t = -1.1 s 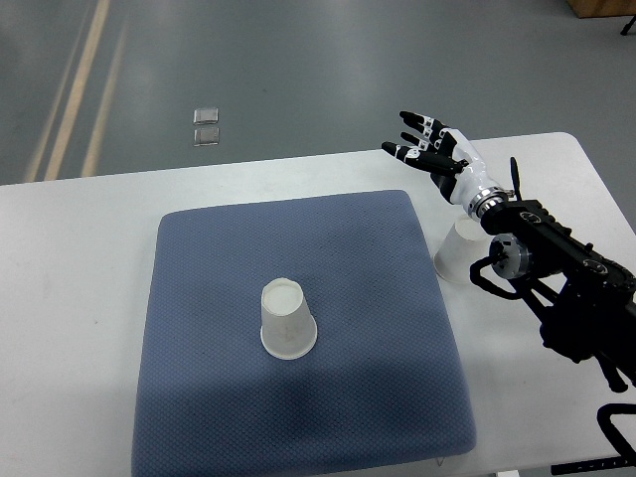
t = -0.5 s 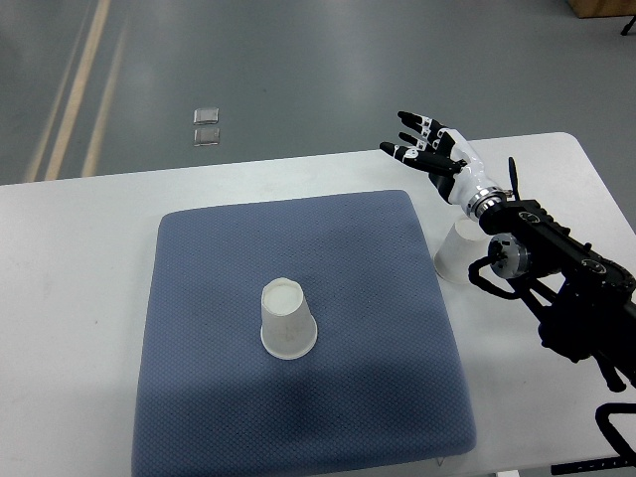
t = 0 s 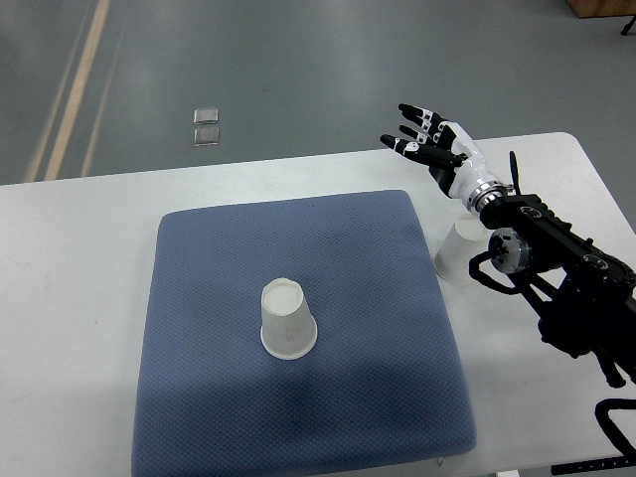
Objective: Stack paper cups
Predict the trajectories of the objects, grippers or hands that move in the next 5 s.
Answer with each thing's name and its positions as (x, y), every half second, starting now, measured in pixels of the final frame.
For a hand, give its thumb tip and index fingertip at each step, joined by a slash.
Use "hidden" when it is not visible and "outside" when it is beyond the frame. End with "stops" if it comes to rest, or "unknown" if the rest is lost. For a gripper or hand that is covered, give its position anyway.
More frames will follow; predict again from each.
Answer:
white paper cup: (462, 248) (462, 248) (462, 248) (462, 248) (462, 248) (462, 248) (462, 248) (461, 246) (461, 245) (462, 245) (443, 186)
five-fingered robot hand: (382, 139)/(399, 106) (383, 133)/(401, 101) (398, 139)/(410, 99) (426, 175)/(420, 125) (460, 233)/(432, 183) (482, 250)/(447, 206) (480, 254)/(445, 213) (477, 251)/(443, 215) (475, 250)/(443, 218) (473, 250)/(446, 222) (456, 191)/(427, 160)

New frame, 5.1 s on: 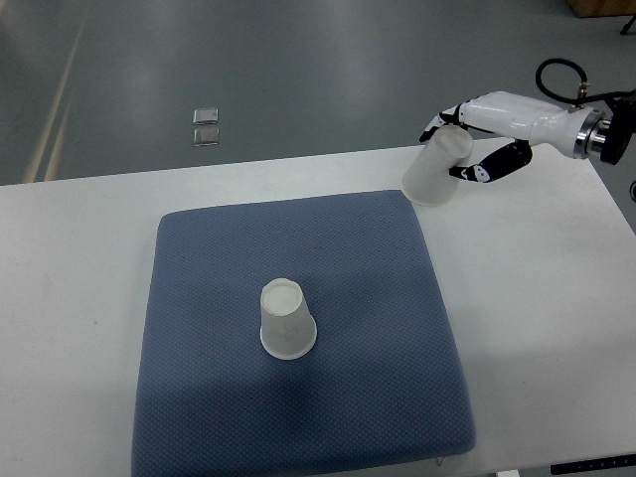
white paper cup: (436, 167) (347, 179) (290, 240) (279, 268) (278, 279) (280, 290) (285, 301) (286, 309) (287, 315) stops
five-fingered robot hand: (450, 172)/(420, 140) (369, 182)/(325, 150) (312, 240)/(261, 215) (298, 268)/(248, 248) (296, 279)/(246, 262) (302, 289)/(249, 271) (317, 279)/(264, 256) (339, 197)/(318, 157) (363, 130)/(370, 81) (382, 136)/(402, 100) (390, 148)/(418, 120)

